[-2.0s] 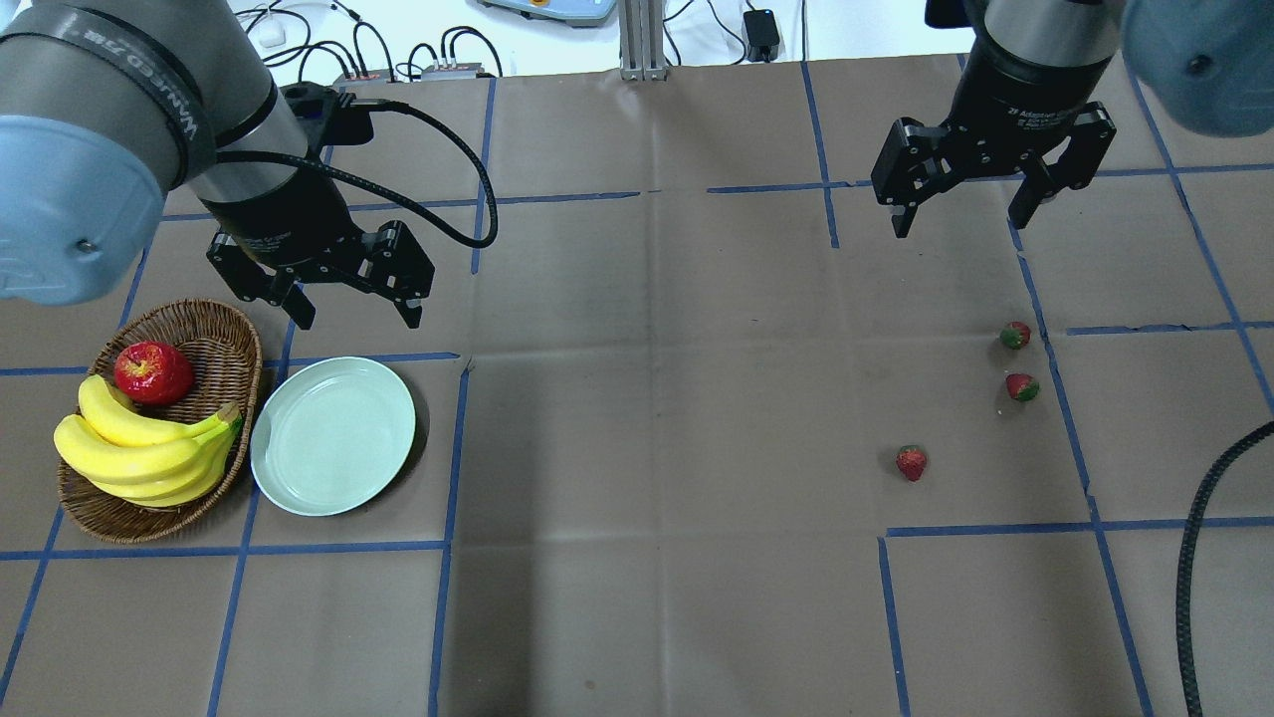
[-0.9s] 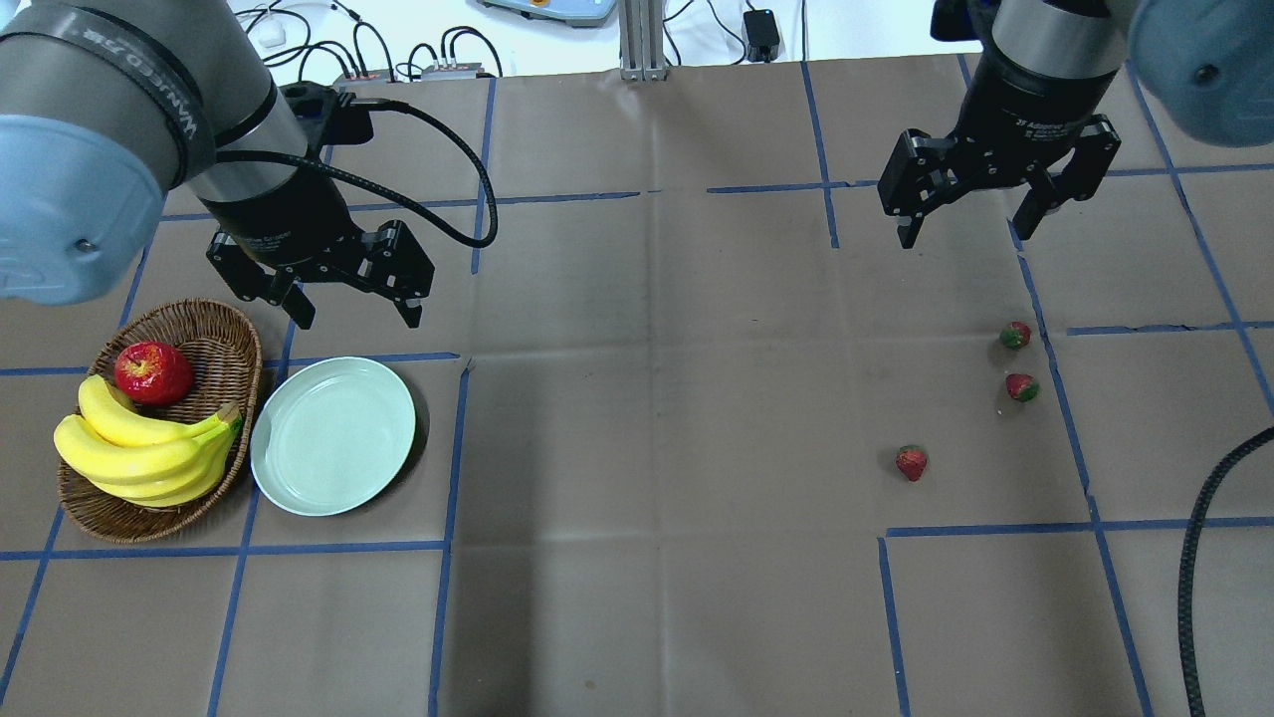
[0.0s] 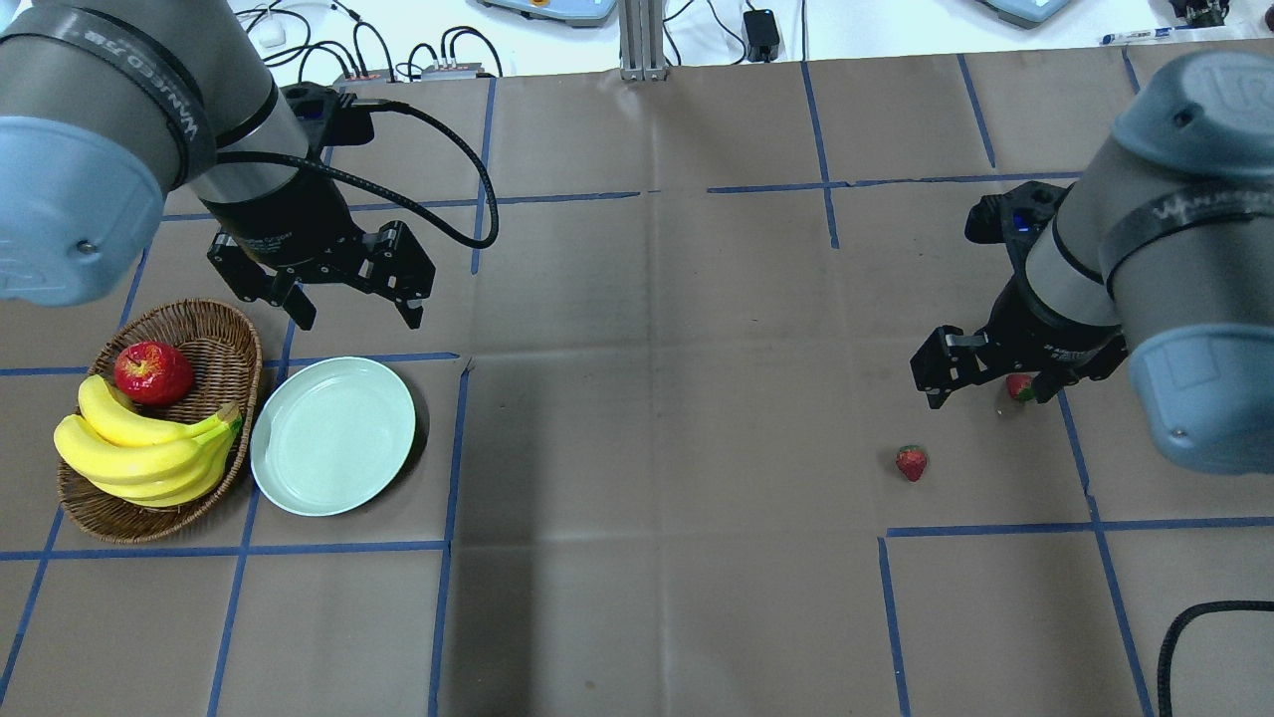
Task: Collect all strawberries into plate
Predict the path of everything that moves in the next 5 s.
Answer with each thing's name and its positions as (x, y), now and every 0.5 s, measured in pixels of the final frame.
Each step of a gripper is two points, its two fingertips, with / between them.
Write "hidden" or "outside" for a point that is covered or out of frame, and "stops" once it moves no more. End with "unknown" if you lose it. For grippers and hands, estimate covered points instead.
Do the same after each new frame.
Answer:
red strawberry: (912, 462) (912, 462) (912, 462) (912, 462) (914, 457) (892, 407) (827, 350) (676, 341) (644, 350) stops
robot's right gripper: (933, 399)/(1031, 394) (902, 424)/(987, 420) (880, 451)/(956, 448) (873, 461)/(945, 459) (894, 462)/(921, 461) (902, 403)/(930, 402) (809, 350)/(838, 350) (661, 343)/(687, 345) (630, 352)/(655, 354) (619, 322)/(686, 330) (705, 280)/(786, 286)

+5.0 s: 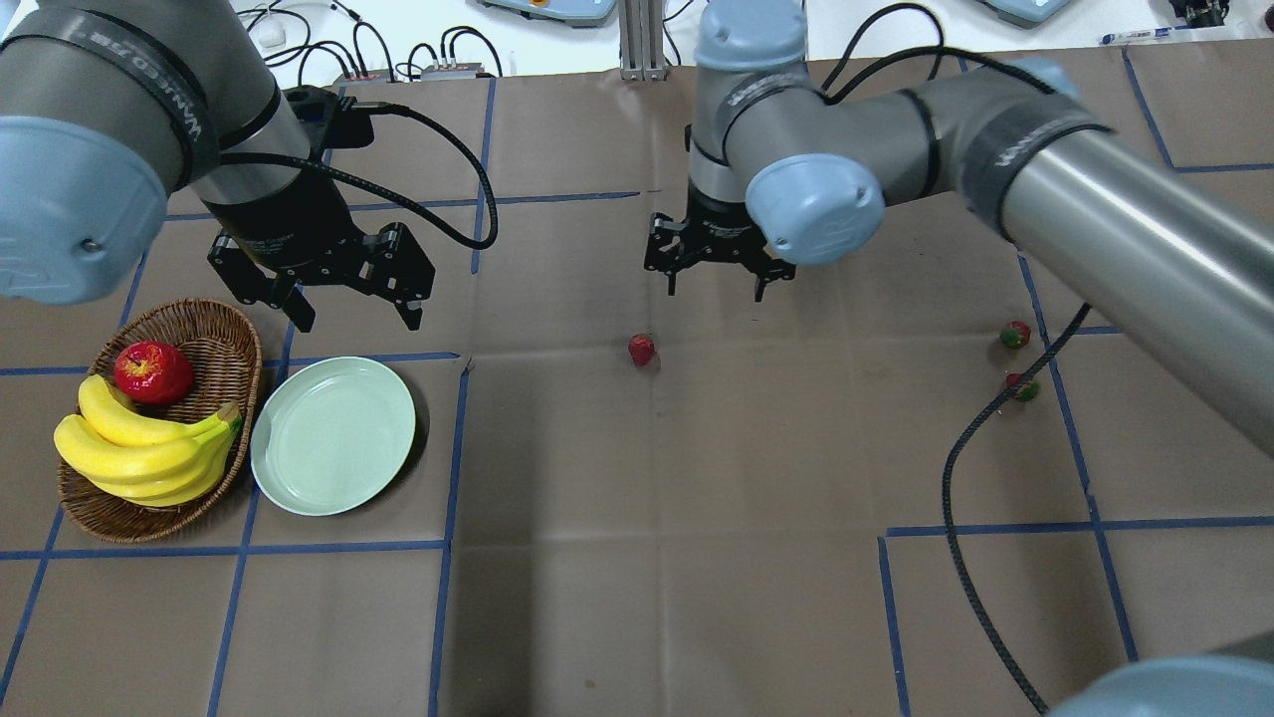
red strawberry: (641, 351) (641, 351) (641, 351) (641, 351) (641, 351) (639, 347) (636, 343) (601, 331) (422, 368) (329, 413) (320, 422)
red strawberry with green cap: (1021, 388) (1021, 388) (1021, 388) (1021, 388) (1021, 388) (1021, 388) (1021, 388) (1023, 385) (1047, 344) (918, 324) (763, 343)
robot's left gripper: (314, 325)/(412, 323) (319, 318)/(415, 316) (363, 325)/(451, 318) (487, 327)/(565, 316) (579, 340)/(649, 327) (601, 350)/(667, 338) (616, 352)/(660, 344) (591, 328)/(615, 325) (417, 358)/(442, 360) (326, 411)/(351, 414) (305, 422)/(339, 425)
robot's right gripper: (720, 277)/(803, 282) (867, 264)/(967, 265) (946, 278)/(1044, 274) (1018, 326)/(1107, 322) (1011, 356)/(1093, 352) (989, 372)/(1063, 368) (984, 389)/(1051, 386) (1004, 386)/(1031, 385) (1029, 347)/(1057, 346) (899, 328)/(927, 327) (731, 348)/(758, 348)

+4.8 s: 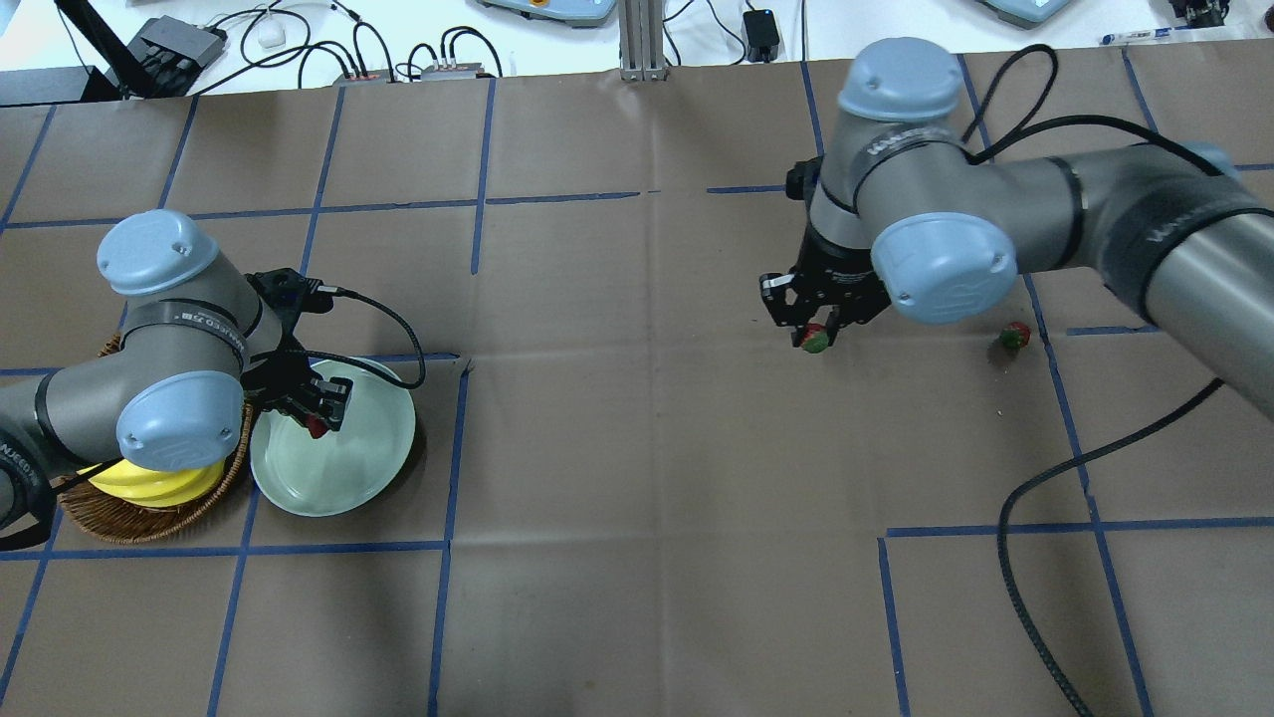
red strawberry with green cap: (812, 337) (710, 350) (652, 368) (652, 370) (654, 373) (655, 374) (655, 374) (655, 374) (646, 374) (602, 347) (464, 367)
robot's left gripper: (313, 419)/(338, 422) (290, 418)/(345, 423) (288, 407)/(358, 412) (359, 399)/(427, 394) (448, 392)/(513, 378) (564, 375)/(630, 362) (609, 358)/(674, 352) (607, 368)/(673, 364) (625, 371)/(670, 369) (612, 347)/(636, 347) (442, 355)/(466, 360)
robot's right gripper: (803, 339)/(830, 338) (680, 356)/(705, 356) (641, 370)/(665, 371) (627, 347)/(679, 352) (717, 279)/(799, 284) (875, 249)/(960, 248) (1027, 262)/(1108, 258) (1023, 313)/(1097, 308) (1000, 319)/(1071, 315) (997, 327)/(1064, 323) (1011, 336)/(1042, 335)

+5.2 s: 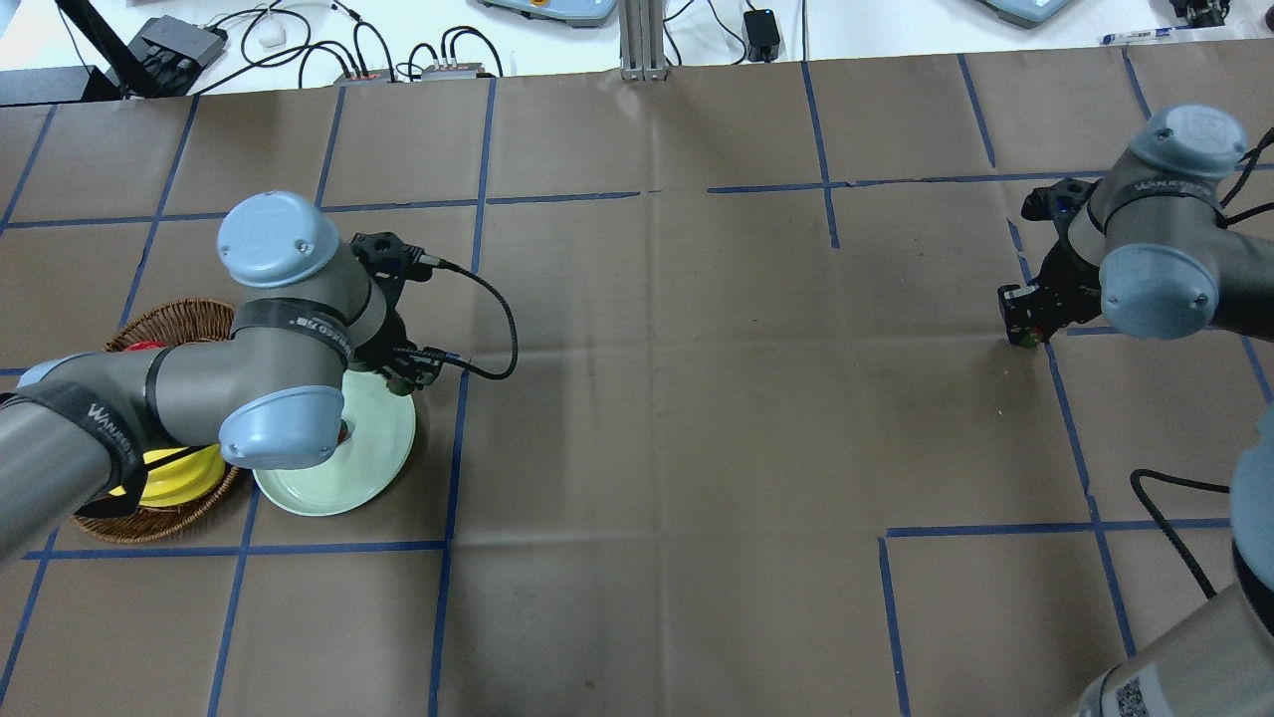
red strawberry with green cap: (400, 380) (362, 430) (390, 440) (390, 440) (390, 440) (390, 440) (390, 440) hidden (390, 440) (390, 440) hidden
red strawberry with green cap: hidden (1013, 292) (867, 275) (738, 314) (681, 338) (629, 386) (606, 398) (605, 398) (605, 398) (602, 400) (550, 377)
robot's left gripper: (390, 380)/(414, 385) (343, 418)/(379, 426) (321, 406)/(391, 421) (354, 405)/(422, 413) (397, 400)/(463, 394) (438, 399)/(501, 384) (490, 391)/(557, 375) (533, 388)/(603, 386) (566, 388)/(628, 390) (585, 397)/(618, 399) (554, 378)/(578, 381)
robot's right gripper: (1015, 335)/(1039, 334) (1009, 294)/(1036, 292) (856, 280)/(884, 279) (694, 329)/(720, 330) (649, 350)/(675, 352) (631, 335)/(694, 343) (683, 285)/(761, 297) (792, 252)/(885, 263) (878, 241)/(982, 242) (897, 259)/(1005, 255) (898, 270)/(1006, 268)

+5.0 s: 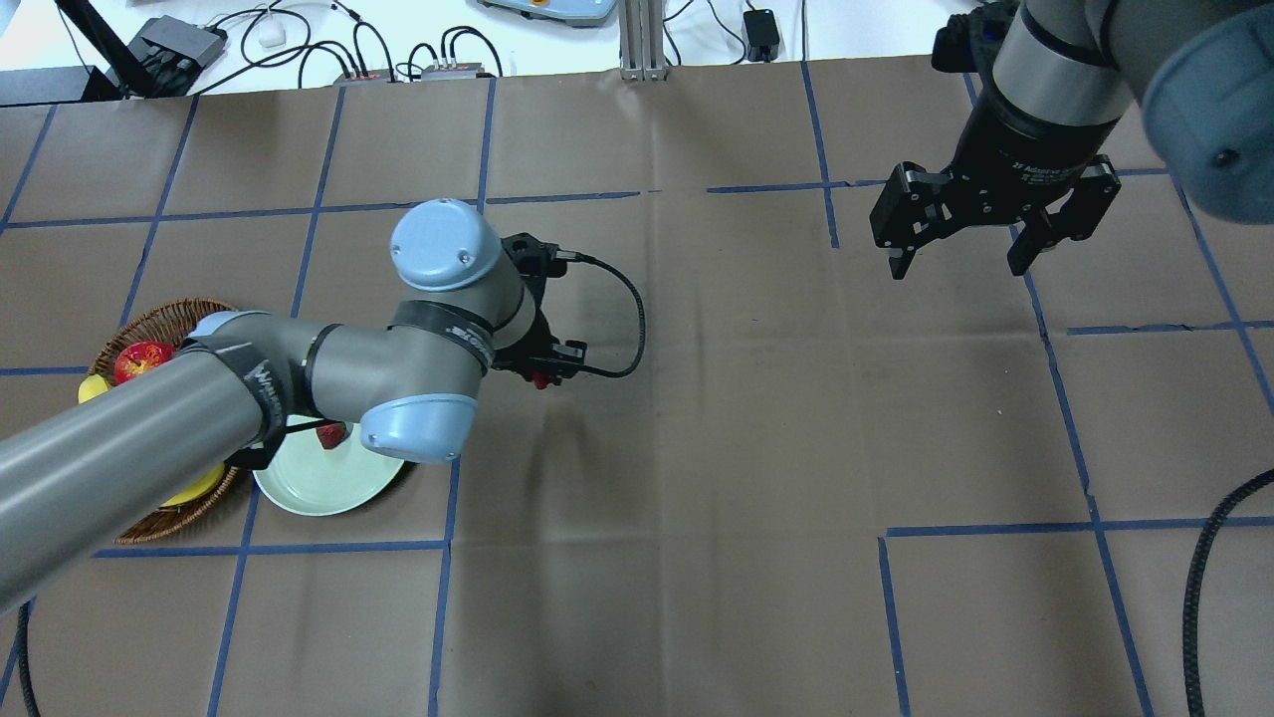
red strawberry with green cap: (543, 374) (389, 402) (309, 419) (293, 427) stops
robot's left gripper: (539, 376)/(563, 379) (366, 388)/(390, 394) (303, 420)/(326, 426) (267, 407)/(333, 424) (296, 387)/(369, 403) (326, 345)/(412, 355) (316, 346)/(414, 351) (311, 343)/(410, 348) (301, 328)/(402, 334) stops

